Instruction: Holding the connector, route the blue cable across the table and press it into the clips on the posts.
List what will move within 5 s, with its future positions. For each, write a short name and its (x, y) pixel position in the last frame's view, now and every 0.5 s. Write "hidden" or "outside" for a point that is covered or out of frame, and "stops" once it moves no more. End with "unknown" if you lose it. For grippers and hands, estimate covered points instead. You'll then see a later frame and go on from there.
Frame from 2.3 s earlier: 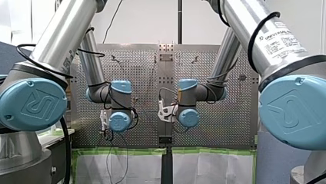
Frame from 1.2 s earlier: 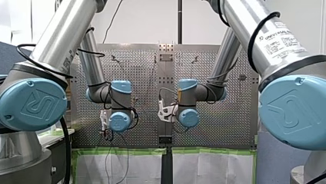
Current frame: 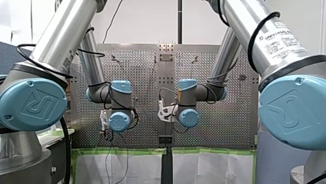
thin blue cable: (124, 138) (124, 138) (124, 138) (124, 139) (124, 140) (123, 136) (124, 134) (123, 135) (122, 132) (117, 125) (110, 119)
robot's left gripper: (133, 111) (133, 111) (133, 111) (133, 111) (133, 111) (129, 107) (127, 107) (129, 115) (129, 109) (121, 98) (114, 91)
robot's right gripper: (174, 110) (174, 110) (174, 110) (173, 112) (174, 131) (174, 133) (174, 133) (170, 114) (161, 94) (158, 78) (153, 82)

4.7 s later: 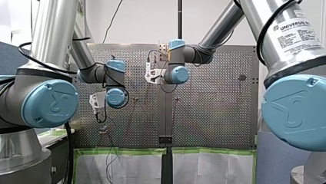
thin blue cable: (113, 122) (109, 117) (109, 108) (107, 104) (105, 99) (103, 96) (101, 93) (99, 94) (100, 95) stops
robot's left gripper: (118, 95) (113, 88) (111, 77) (109, 72) (108, 65) (105, 58) (104, 56) stops
robot's right gripper: (156, 79) (152, 83) (149, 79) (146, 70) (145, 60) (142, 55) (141, 50) (138, 56) (136, 60) stops

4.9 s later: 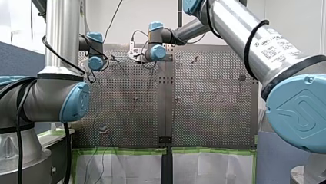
thin blue cable: (100, 97) (95, 98) (92, 99) (92, 99) (97, 98) (104, 97) (108, 96) (108, 96) (108, 96) (110, 98) (115, 99)
robot's left gripper: (103, 57) (102, 60) (97, 61) (100, 64) (101, 66) (107, 69) (106, 68) (109, 65) (109, 64) (116, 66) (118, 67)

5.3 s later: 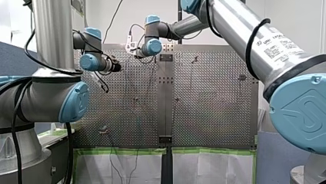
thin blue cable: (120, 98) (118, 98) (116, 98) (111, 96) (101, 94) (92, 93) (93, 93) (96, 93) stops
robot's left gripper: (120, 65) (122, 67) (120, 68) (114, 68) (105, 59) (102, 59) (103, 58) (105, 59) (108, 56) (105, 61) (105, 62)
robot's right gripper: (136, 55) (134, 54) (130, 54) (129, 53) (129, 51) (129, 52) (130, 53) (131, 55) (133, 59) (135, 57) (139, 57)

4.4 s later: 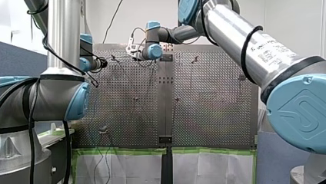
thin blue cable: (96, 95) (96, 95) (96, 95) (97, 93) (100, 93) (105, 93) (105, 91) (105, 91) (107, 92) (108, 93) (108, 94)
robot's left gripper: (106, 61) (105, 61) (102, 61) (99, 60) (102, 59) (110, 56) (118, 53) (123, 50) (126, 54) (124, 55) (122, 59)
robot's right gripper: (135, 57) (138, 57) (138, 57) (141, 56) (143, 57) (143, 57) (143, 57) (143, 57) (142, 57) (142, 57) (141, 60)

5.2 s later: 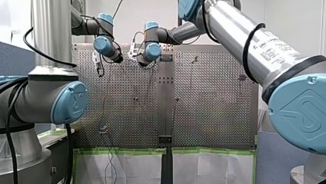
thin blue cable: (107, 95) (109, 100) (109, 110) (109, 120) (110, 128) (105, 129) (101, 129) (101, 129) (101, 128) (105, 127) (103, 128)
robot's left gripper: (121, 58) (120, 63) (122, 84) (121, 100) (126, 101) (124, 100) (125, 99) (126, 100) (126, 101) (125, 97) (124, 101)
robot's right gripper: (141, 63) (142, 72) (144, 85) (146, 95) (149, 97) (152, 98) (151, 99) (151, 100) (155, 100) (158, 98) (160, 100)

